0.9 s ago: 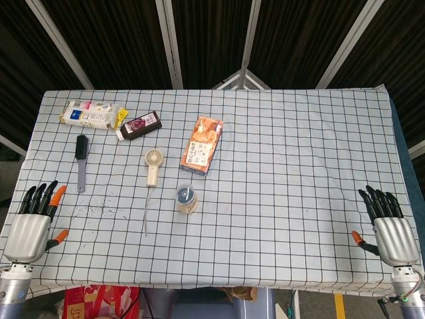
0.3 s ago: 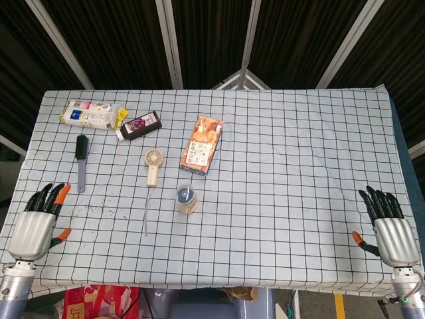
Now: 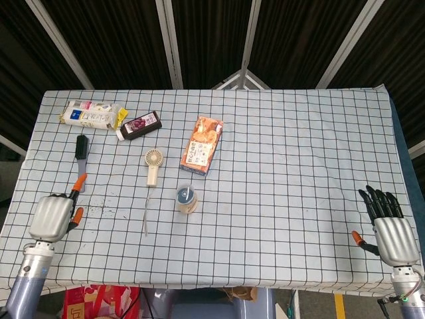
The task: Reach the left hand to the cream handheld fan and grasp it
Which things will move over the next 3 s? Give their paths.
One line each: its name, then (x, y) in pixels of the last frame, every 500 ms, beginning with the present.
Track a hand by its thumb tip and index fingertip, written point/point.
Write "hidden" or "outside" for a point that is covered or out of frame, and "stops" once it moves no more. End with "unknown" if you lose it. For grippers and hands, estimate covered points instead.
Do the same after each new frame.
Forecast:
left robot hand: (81, 208)/(86, 174) (121, 194)/(127, 165) (142, 192)/(149, 165) (146, 194)/(153, 167) (145, 195)/(152, 167) (144, 194)/(151, 166) (143, 192)/(149, 165)

